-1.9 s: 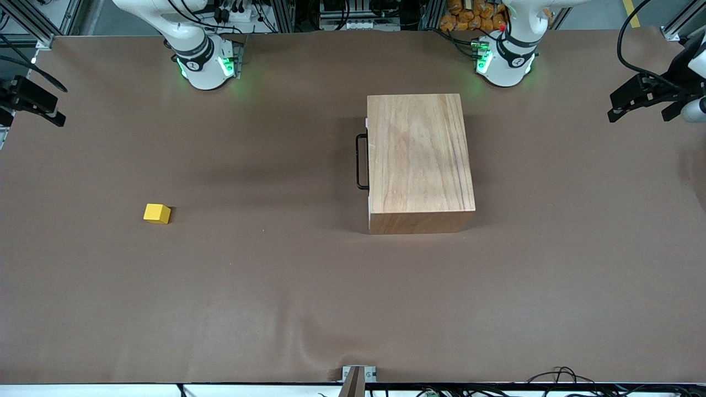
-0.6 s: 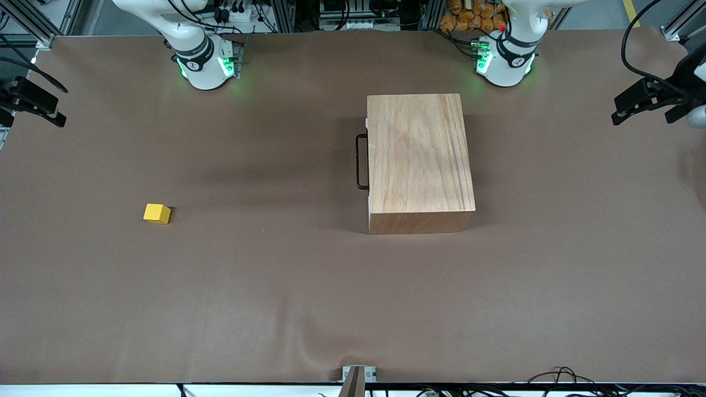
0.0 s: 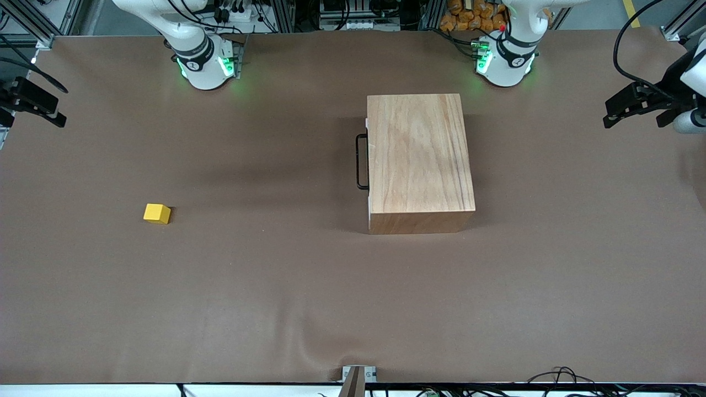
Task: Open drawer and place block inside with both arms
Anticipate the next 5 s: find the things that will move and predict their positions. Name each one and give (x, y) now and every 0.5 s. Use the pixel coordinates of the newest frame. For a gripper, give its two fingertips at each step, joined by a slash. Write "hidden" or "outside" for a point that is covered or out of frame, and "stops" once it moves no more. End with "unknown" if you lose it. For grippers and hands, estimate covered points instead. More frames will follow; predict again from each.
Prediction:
robot's left gripper: (608, 124)/(657, 122) (583, 128)/(631, 127) (481, 148)/(525, 144) (394, 155)/(435, 149) (337, 165)/(373, 157) (322, 169)/(355, 161) (327, 176)/(358, 167) (328, 173)/(358, 165) (330, 174)/(359, 167) (329, 174)/(358, 167) (322, 174)/(352, 167)

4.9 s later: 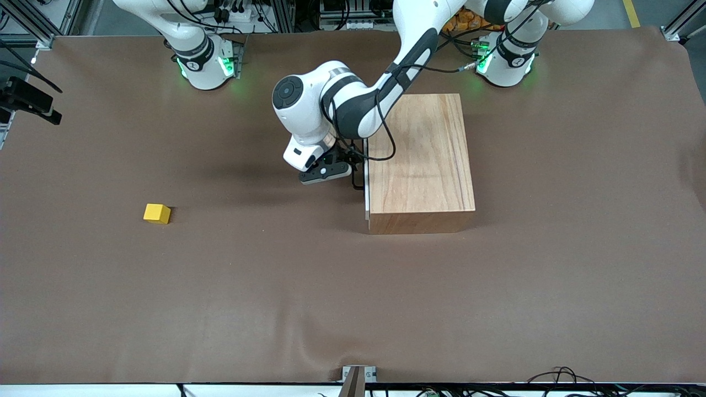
wooden drawer with black handle: (406, 163) (398, 163) (390, 163) (383, 163) (376, 163) (374, 163) stops
robot's left gripper: (324, 174)/(354, 167) (315, 174)/(345, 168) (305, 173)/(336, 169) (298, 172)/(329, 169) (292, 170)/(323, 167) (284, 169)/(316, 167) (279, 169)/(311, 167) (279, 167)/(311, 164) (324, 166)/(364, 158) (451, 185)/(491, 169) (585, 168)/(630, 157)
robot's right gripper: (10, 119)/(58, 120) (11, 119)/(58, 120) (11, 120)/(59, 121) (11, 120)/(59, 121) (11, 120)/(58, 121) (8, 119)/(56, 121) (8, 120)/(56, 122) (39, 150)/(82, 152) (63, 180)/(101, 183) (113, 208)/(143, 211) (141, 213)/(168, 216)

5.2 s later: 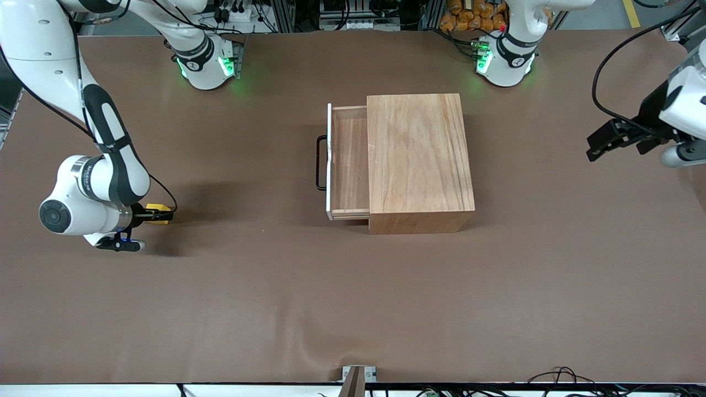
yellow block: (158, 214) (156, 210) (197, 199) (291, 168) (343, 158) stops
robot's left gripper: (591, 156)/(637, 149) (575, 137)/(619, 133) (588, 140)/(633, 139) (590, 144)/(635, 143) (589, 147)/(634, 146) (589, 148)/(634, 146) (598, 148)/(643, 147) stops
robot's right gripper: (143, 213)/(169, 214) (148, 209)/(164, 210) (177, 200)/(195, 202) (277, 166)/(298, 167) (331, 149)/(351, 147) (333, 159)/(352, 158) (325, 160)/(359, 158) (274, 186)/(312, 190) (146, 194)/(183, 205) (51, 152)/(93, 164) (42, 132)/(86, 140)

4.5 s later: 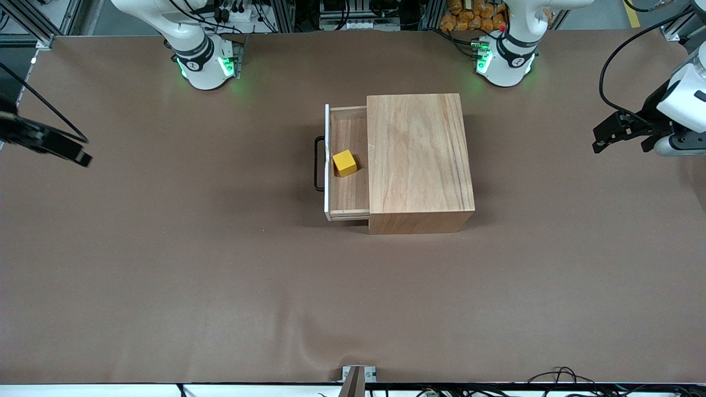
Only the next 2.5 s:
robot's left gripper: (597, 149)/(642, 148) (597, 149)/(642, 148) (596, 149)/(641, 147) (591, 141)/(637, 141) (591, 136)/(637, 135) (595, 132)/(642, 131)
robot's right gripper: (49, 150)/(90, 163) (43, 131)/(86, 140) (36, 130)/(81, 138) (29, 132)/(74, 138) (30, 133)/(79, 134) (31, 133)/(79, 132)

